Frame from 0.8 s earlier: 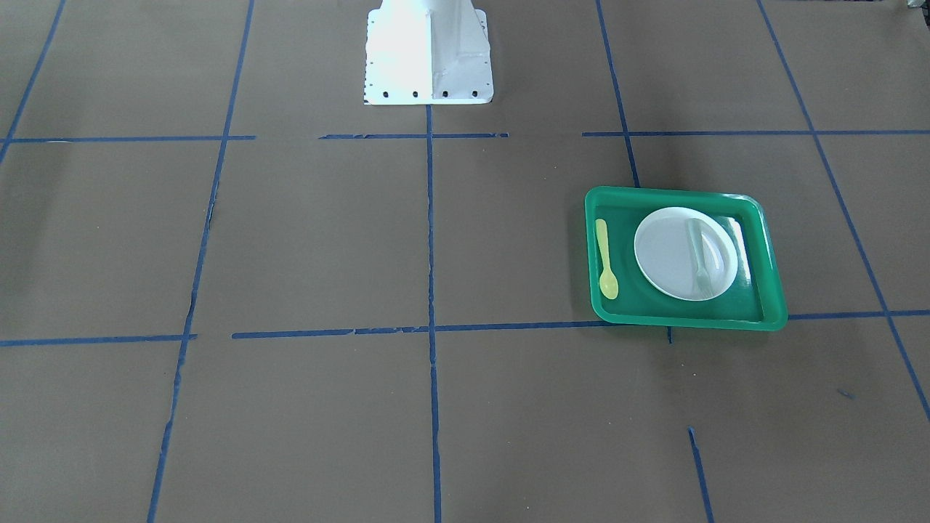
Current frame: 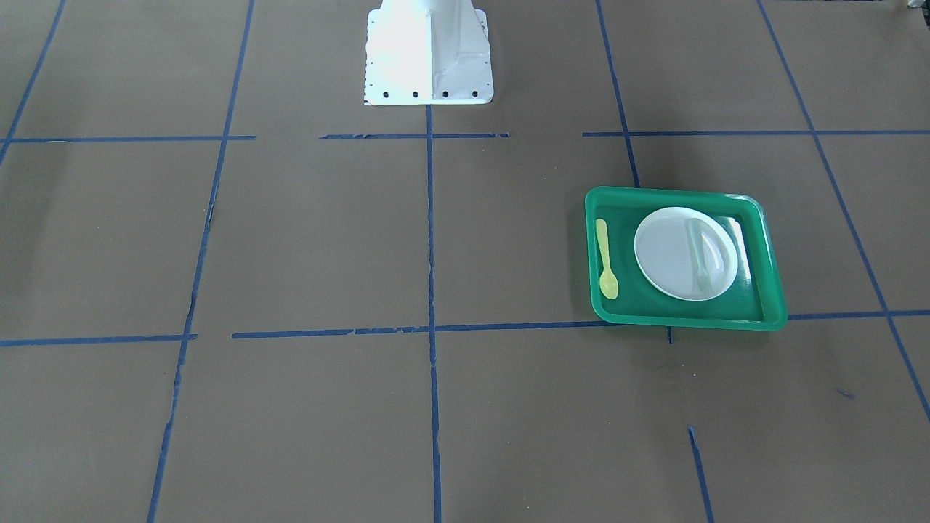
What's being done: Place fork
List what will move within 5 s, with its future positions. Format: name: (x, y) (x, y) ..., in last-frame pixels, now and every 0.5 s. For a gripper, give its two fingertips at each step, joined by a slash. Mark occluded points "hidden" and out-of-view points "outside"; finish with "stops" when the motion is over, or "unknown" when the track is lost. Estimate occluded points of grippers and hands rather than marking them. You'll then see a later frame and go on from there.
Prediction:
pale plastic fork: (697, 254) (697, 254) (697, 254) (697, 254) (697, 254) (700, 253) (707, 250) (714, 246) (729, 252) (746, 259) (748, 260)
robot's left gripper: outside (869, 223)/(812, 218) (758, 235)/(709, 231) (718, 250)/(673, 247) (708, 256)/(673, 254) (700, 257)/(678, 255) (692, 254)/(684, 253) (708, 241)/(699, 240) (749, 249)/(740, 248) (763, 251)/(744, 248) (788, 249)/(740, 242)

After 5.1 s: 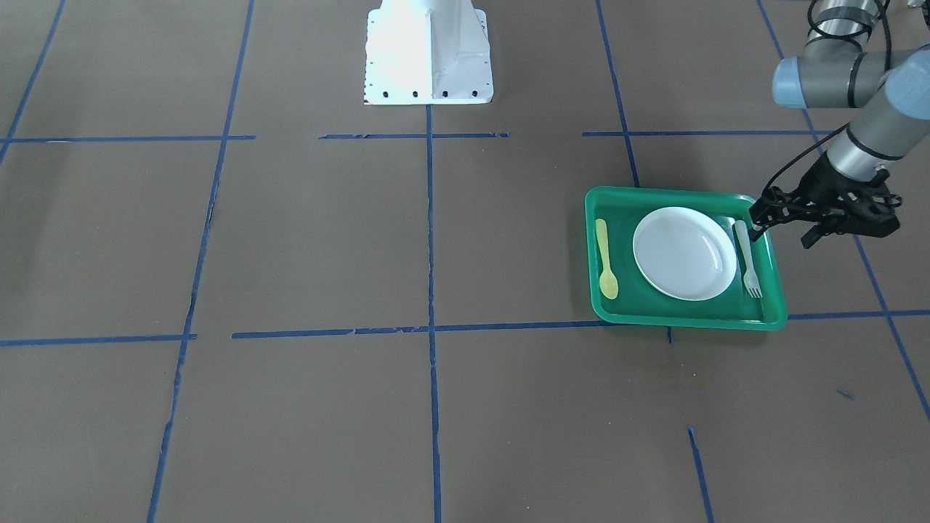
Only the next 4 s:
robot's left gripper: (801, 247)/(751, 240) (891, 243)/(835, 229) outside outside outside stops

